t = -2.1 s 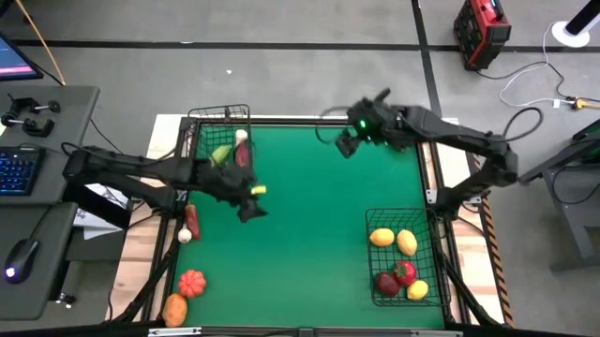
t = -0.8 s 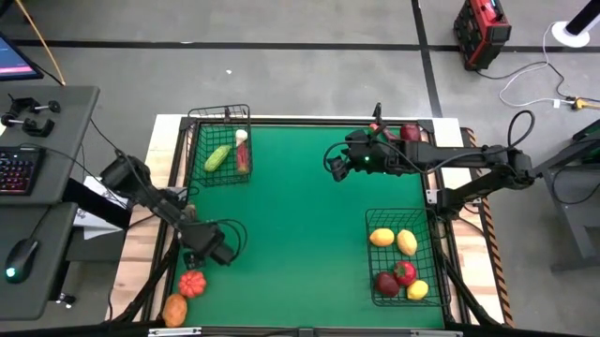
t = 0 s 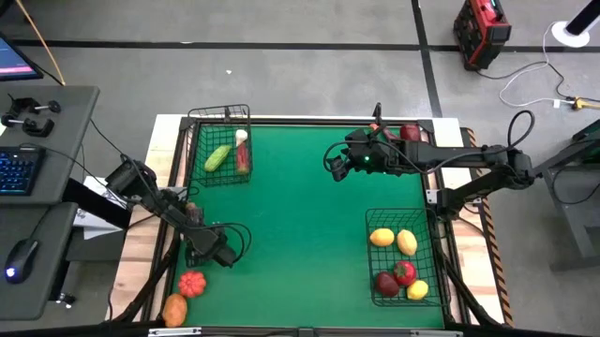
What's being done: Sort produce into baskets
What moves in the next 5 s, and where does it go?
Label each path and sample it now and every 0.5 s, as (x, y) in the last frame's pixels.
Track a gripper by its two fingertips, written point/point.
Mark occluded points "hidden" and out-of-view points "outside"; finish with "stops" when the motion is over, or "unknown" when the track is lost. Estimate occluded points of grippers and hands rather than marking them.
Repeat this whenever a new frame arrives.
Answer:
reddish-brown bamboo shoot: hidden hidden (196, 216) (196, 217) (197, 218) (197, 218) hidden hidden hidden (209, 212) (211, 212)
robot's left gripper: (189, 226)/(189, 245) (186, 234)/(185, 243) (203, 249)/(200, 257) (231, 167)/(234, 176) (212, 132)/(222, 141) (218, 146)/(233, 159) (219, 198)/(238, 205) (198, 227)/(218, 228) (193, 223)/(213, 224) (227, 233)/(245, 239) (216, 219)/(225, 236)

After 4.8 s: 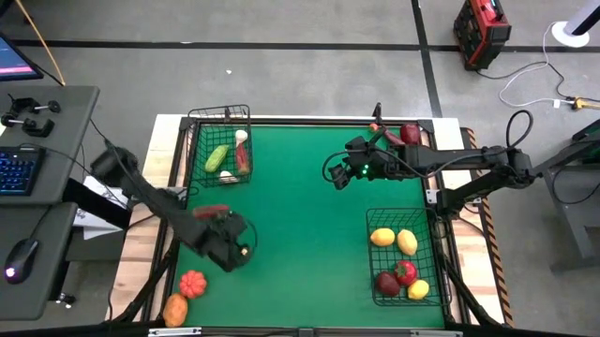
reddish-brown bamboo shoot: (211, 212) (210, 213) (210, 213) (210, 214) (210, 214) (209, 220) (205, 233) (205, 232) hidden (218, 132) (230, 157)
robot's left gripper: (237, 230)/(249, 245) (205, 200)/(214, 217) (207, 199)/(212, 218) (206, 201)/(204, 221) (209, 201)/(201, 220) (206, 214)/(198, 232) (216, 227)/(212, 246) (212, 221)/(209, 235) (244, 217)/(243, 220) (207, 120)/(210, 122) (207, 115)/(221, 123)

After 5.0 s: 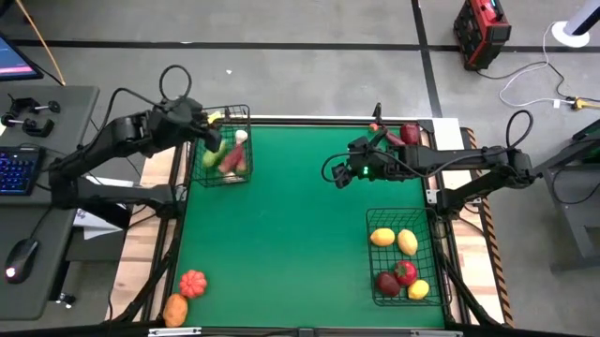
small orange-red pumpkin: (192, 284) (192, 284) (192, 284) (192, 284) hidden (191, 284) (191, 285) (189, 286) (210, 252) (226, 171) (219, 128)
robot's left gripper: (208, 115)/(222, 123) (242, 179)/(247, 191) (217, 248)/(220, 266) (202, 251)/(205, 275) (192, 259)/(195, 285) (190, 269)/(194, 295) (189, 272)/(193, 297) (189, 271)/(193, 296) (202, 263)/(203, 285) (226, 143)/(243, 158) (204, 110)/(226, 121)

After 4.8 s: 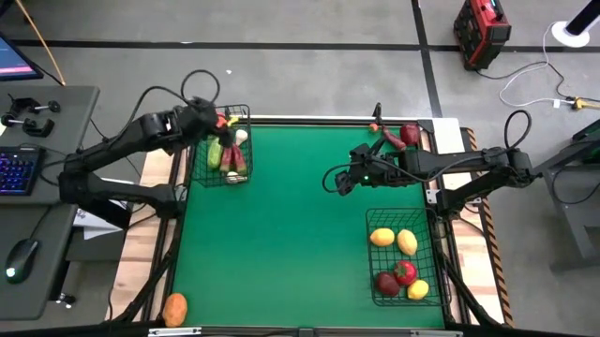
small orange-red pumpkin: (217, 123) (222, 134) (227, 144) (230, 148) stops
tiny pink-green fruit: (373, 127) (373, 127) (373, 127) (373, 127) hidden (373, 127) (373, 127) (373, 127) (366, 128) (355, 128) (351, 129)
robot's left gripper: (208, 116)/(230, 125) (209, 114)/(231, 125) (214, 123)/(235, 135) (225, 141)/(246, 154) (248, 203)/(262, 217) (260, 182)/(268, 195) (256, 163)/(267, 169) stops
robot's right gripper: (336, 176)/(351, 168) (335, 175)/(350, 168) (335, 174)/(349, 168) (337, 167)/(352, 161) (360, 143)/(377, 143) (389, 136)/(404, 138) (401, 137)/(402, 137) (401, 147)/(401, 147) (401, 140)/(401, 140) (378, 162)/(378, 162) (378, 140)/(378, 140)

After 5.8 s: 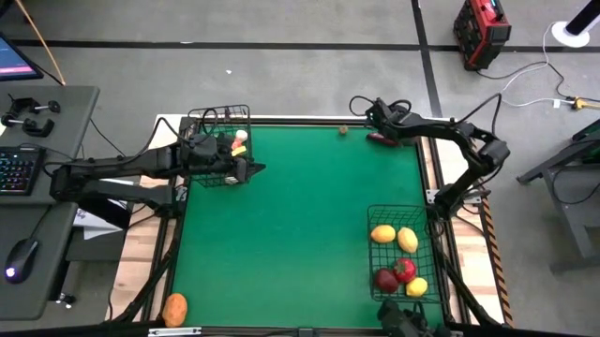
purple sweet potato: (382, 139) hidden hidden hidden (343, 181) (341, 182) (333, 190) (331, 193) (329, 197) (320, 205) (309, 213)
robot's left gripper: (255, 160)/(265, 166) (254, 160)/(265, 166) (255, 160)/(265, 167) (255, 161)/(266, 167) (258, 171)/(265, 180) (259, 177)/(265, 189) (259, 176)/(265, 188) (266, 178)/(269, 195) (294, 198)/(294, 213) (304, 195)/(305, 216) (298, 201)/(301, 223)
robot's right gripper: (388, 128)/(388, 128) (381, 136)/(381, 136) (358, 156)/(358, 156) (324, 192)/(324, 192) (341, 162)/(341, 162) (364, 171)/(364, 171) (341, 175)/(341, 175) (321, 190)/(321, 190) (347, 184)/(347, 184) (339, 187)/(339, 187) (308, 200)/(308, 200)

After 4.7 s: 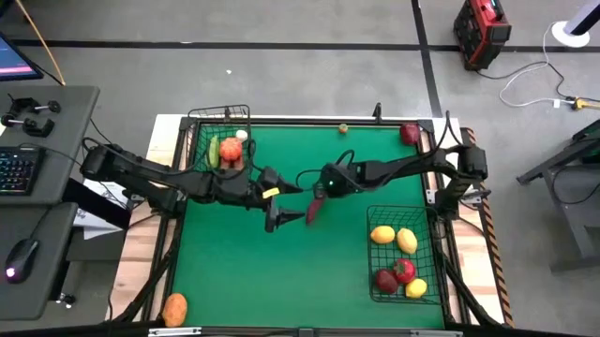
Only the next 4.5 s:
purple sweet potato: (314, 209) (306, 216) (307, 214) (296, 216) (280, 219) (278, 221) hidden (292, 208) (256, 166) (229, 134)
robot's left gripper: (304, 192)/(306, 214) (296, 207)/(298, 228) (283, 200)/(291, 222) (281, 204)/(291, 226) (262, 210)/(271, 233) (273, 213)/(260, 234) (285, 207)/(270, 225) (285, 210)/(283, 215) (265, 142)/(267, 147) (216, 144)/(223, 148)
robot's right gripper: (327, 192)/(327, 192) (300, 201)/(300, 201) (327, 201)/(327, 201) (306, 213)/(306, 213) (292, 215)/(292, 215) (332, 174)/(332, 174) (339, 177)/(339, 177) (342, 175)/(342, 175) (347, 170)/(347, 170) (348, 169)/(348, 169)

